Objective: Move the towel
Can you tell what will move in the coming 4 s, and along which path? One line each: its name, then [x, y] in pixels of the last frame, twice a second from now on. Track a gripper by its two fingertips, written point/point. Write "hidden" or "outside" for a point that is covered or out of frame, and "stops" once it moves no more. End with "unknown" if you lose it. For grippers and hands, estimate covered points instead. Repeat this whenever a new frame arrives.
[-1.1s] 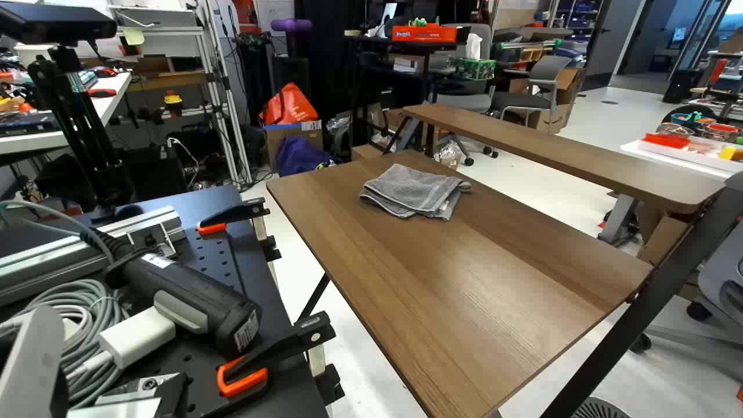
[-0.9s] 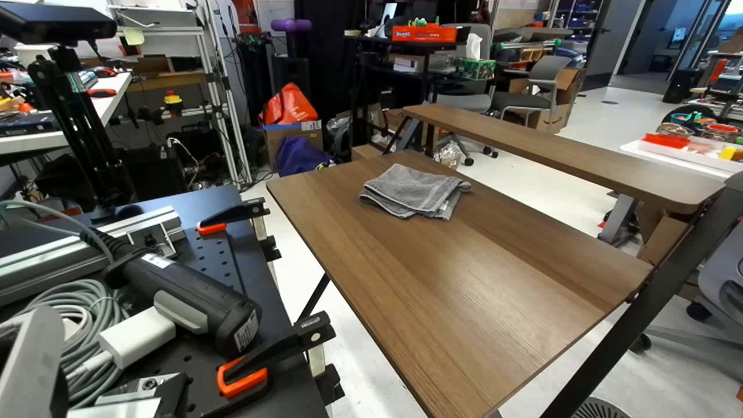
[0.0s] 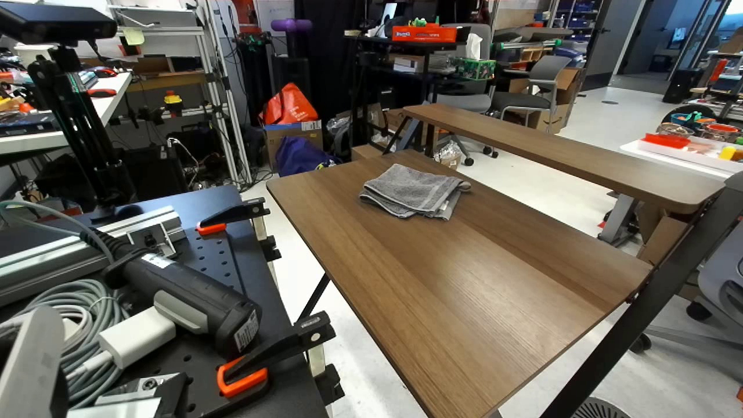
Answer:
folded grey towel: [413, 192] [413, 192] [413, 192] [413, 192] [413, 192] [432, 203] [453, 216] [477, 254] [481, 279]
gripper: outside [372, 70]/[359, 60] [386, 136]/[373, 121] [404, 176]/[392, 160] [411, 195]/[399, 178] [421, 203]/[409, 186] [447, 224]/[436, 204] [463, 263]/[456, 238] [459, 277]/[458, 246]

